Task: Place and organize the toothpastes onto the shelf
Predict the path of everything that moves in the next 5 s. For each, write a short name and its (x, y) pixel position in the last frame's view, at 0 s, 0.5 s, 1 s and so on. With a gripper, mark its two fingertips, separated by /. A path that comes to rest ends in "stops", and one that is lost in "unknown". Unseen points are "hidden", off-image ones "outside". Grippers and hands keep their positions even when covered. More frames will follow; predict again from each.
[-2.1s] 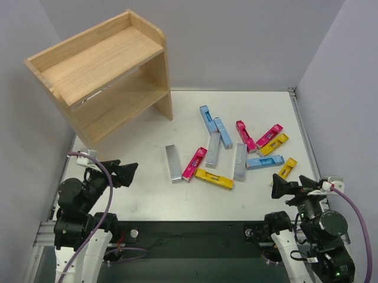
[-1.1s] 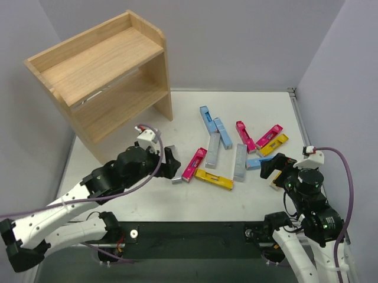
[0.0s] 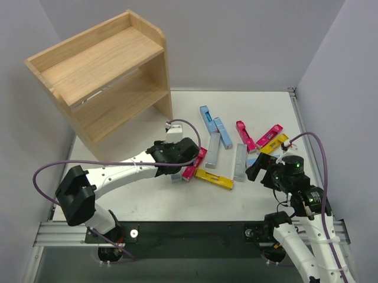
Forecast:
silver toothpaste box: (213, 150) (213, 150) (213, 150) (213, 150) hidden hidden hidden (183, 136) (130, 114) (99, 113) (96, 118)
robot's left gripper: (165, 159)/(186, 158) (191, 155)/(211, 159) (206, 157)/(222, 161) (204, 156)/(219, 159) (198, 158)/(215, 161) (201, 159)/(215, 161) (203, 160)/(214, 162) (189, 143)/(201, 143) (140, 130)/(152, 127) (104, 132)/(115, 125) (100, 135)/(115, 127)
robot's right gripper: (246, 171)/(266, 177) (249, 170)/(268, 179) (249, 170)/(269, 176) (250, 170)/(270, 175) (250, 170)/(271, 175) (250, 170)/(270, 174) (250, 170)/(270, 174) (252, 168)/(274, 173) stops

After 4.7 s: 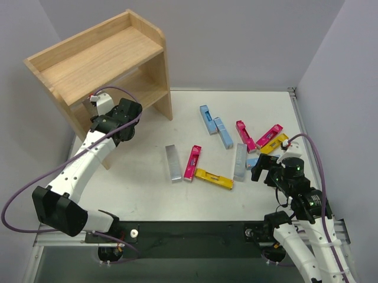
silver toothpaste box: (95, 116) (97, 120) (98, 120) (99, 121) (99, 121) (99, 121) (96, 122) (91, 125) stops
robot's left gripper: (102, 135)/(113, 129) (97, 137)/(115, 126) (112, 132)/(134, 127) (123, 113)/(141, 119) (112, 102)/(127, 109) (103, 102)/(116, 110) (95, 110)/(104, 116) (86, 117)/(94, 121) (82, 115)/(93, 122) (91, 109)/(105, 119) (147, 111)/(164, 120)

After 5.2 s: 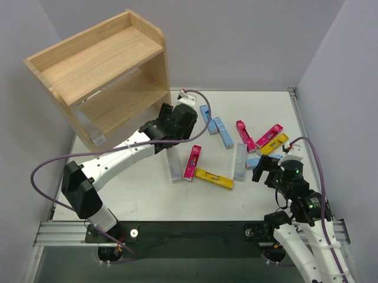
silver toothpaste box: (240, 162) (240, 162) (240, 162) (240, 161) (234, 158) (202, 122) (132, 109) (109, 112) (103, 114) (103, 117) (104, 118)
robot's left gripper: (164, 122)/(183, 129) (210, 151)/(229, 156) (229, 163)/(246, 169) (232, 170)/(242, 174) (223, 166)/(233, 170) (195, 137)/(207, 139) (134, 126)/(146, 122) (111, 127)/(122, 121) (105, 130)/(116, 124) (103, 131)/(117, 123) (101, 127)/(118, 118)
robot's right gripper: (254, 170)/(275, 174) (265, 168)/(287, 176) (271, 169)/(292, 179) (270, 169)/(291, 180) (270, 169)/(291, 179) (269, 170)/(291, 180) (266, 170)/(288, 179) (265, 170)/(286, 179) (263, 171)/(285, 179) (261, 171)/(282, 179) (260, 172)/(281, 179)

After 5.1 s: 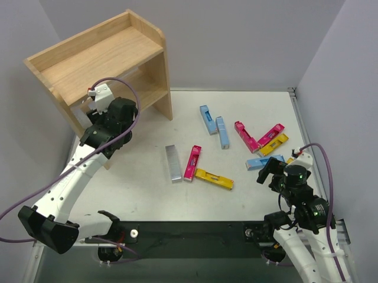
robot's left gripper: (103, 124)/(120, 116) (121, 113)/(137, 116) (115, 106)/(123, 110) (105, 107)/(113, 112) (96, 109)/(104, 114) (103, 101)/(114, 109) (126, 119)/(138, 128) (115, 139)/(131, 147) (109, 140)/(127, 148) (105, 139)/(124, 147) (110, 133)/(129, 140)

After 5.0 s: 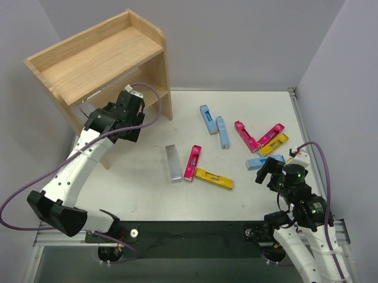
silver toothpaste box: (174, 163) (174, 163) (174, 163) (174, 163) (174, 163) (174, 163) (174, 163) (174, 163) (176, 161) (179, 158) (181, 154)
robot's left gripper: (110, 129)/(129, 136) (106, 104)/(122, 113) (100, 95)/(112, 107) (90, 100)/(101, 112) (89, 102)/(100, 114) (103, 92)/(116, 104) (142, 109)/(159, 118) (151, 155)/(170, 154) (161, 165)/(179, 162) (168, 167)/(179, 166) (175, 159)/(184, 158)
robot's right gripper: (258, 172)/(278, 179) (258, 172)/(278, 179) (258, 172)/(278, 179) (258, 172)/(278, 179) (258, 172)/(278, 179) (258, 172)/(278, 179) (258, 172)/(278, 179) (256, 173)/(276, 179) (249, 173)/(268, 179) (238, 170)/(256, 176) (213, 155)/(226, 160)

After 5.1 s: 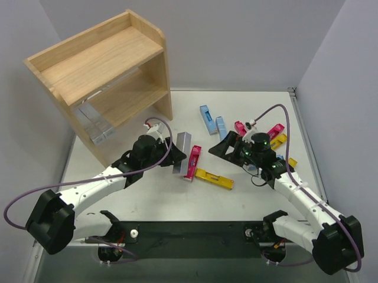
silver toothpaste box: (182, 154) (196, 145) (201, 143) (212, 147) (222, 152) (223, 154) (215, 151) (203, 147) (180, 134) (152, 118) (137, 109)
robot's left gripper: (178, 157)/(186, 156) (193, 147)/(198, 146) (201, 145)/(203, 144) (190, 144)/(204, 147) (198, 158)/(216, 166) (208, 159)/(225, 166) (211, 162)/(224, 166) (205, 166)/(213, 168) (176, 143)/(183, 141) (148, 121)/(151, 115) (147, 121)/(147, 114)
robot's right gripper: (210, 151)/(222, 156) (198, 131)/(203, 137) (197, 131)/(198, 133) (206, 134)/(210, 136) (216, 143)/(223, 145) (219, 143)/(226, 146) (217, 137)/(224, 140) (215, 131)/(231, 139) (223, 138)/(238, 144) (231, 141)/(247, 148) (235, 144)/(250, 150)

